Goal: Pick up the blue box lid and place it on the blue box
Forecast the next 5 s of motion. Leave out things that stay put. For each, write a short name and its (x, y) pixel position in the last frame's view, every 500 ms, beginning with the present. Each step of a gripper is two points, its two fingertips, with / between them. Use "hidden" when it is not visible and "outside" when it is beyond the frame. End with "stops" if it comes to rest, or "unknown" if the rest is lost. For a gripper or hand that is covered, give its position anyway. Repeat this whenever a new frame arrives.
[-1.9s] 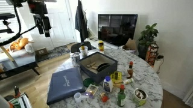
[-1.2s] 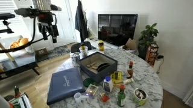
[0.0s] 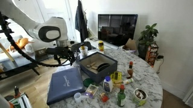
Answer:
gripper: (71, 65)/(61, 64) (74, 67)/(63, 67) (75, 73)/(64, 74) (78, 76)/(68, 77) (80, 77)/(70, 79) (81, 79)/(71, 80) (81, 79)/(71, 80) (83, 79)/(73, 80) (84, 79)/(74, 80) (84, 79)/(75, 81) (83, 80)/(76, 81)

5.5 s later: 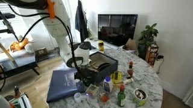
gripper: (83, 80)/(81, 81) (82, 80)/(82, 81) (82, 79)/(82, 79) (79, 77)/(74, 76) (78, 71)/(68, 69) (79, 72)/(70, 69) (82, 73)/(74, 71) (83, 73)/(75, 71) (81, 75)/(73, 73) (80, 75)/(76, 73) (79, 73)/(78, 73)

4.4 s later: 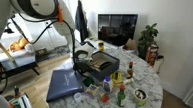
blue box lid: (65, 83) (65, 83) (64, 83) (62, 81) (57, 75) (54, 72) (61, 68) (73, 62) (85, 58) (87, 56) (91, 54)
gripper: (80, 75)/(75, 73) (79, 74)/(78, 73) (78, 72)/(78, 72) (75, 67)/(75, 67) (71, 61)/(70, 61) (70, 58)/(70, 58) (74, 54)/(74, 54) (80, 48)/(80, 47) (89, 45)/(88, 45) (90, 44)/(90, 44) (94, 39)/(94, 39)

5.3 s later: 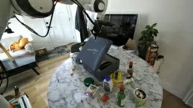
blue box lid: (94, 53) (96, 54) (98, 55) (99, 56) (98, 54) (98, 52) (99, 52) (100, 52) (101, 52) (101, 53) (101, 57)
gripper: (96, 40)/(95, 40) (97, 42)/(97, 42) (99, 43)/(99, 43) (100, 45)/(100, 45) (99, 42)/(98, 42) (98, 38)/(98, 38) (100, 39)/(99, 39) (101, 40)/(100, 40) (101, 41)/(100, 41) (101, 41)/(101, 41) (104, 40)/(101, 40)

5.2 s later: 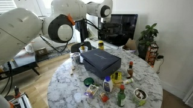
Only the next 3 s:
gripper: (106, 39)/(101, 40) (108, 37)/(102, 39) (111, 34)/(103, 35) (113, 29)/(104, 31) (111, 27)/(102, 27) (110, 22)/(100, 21) (110, 20)/(99, 18)

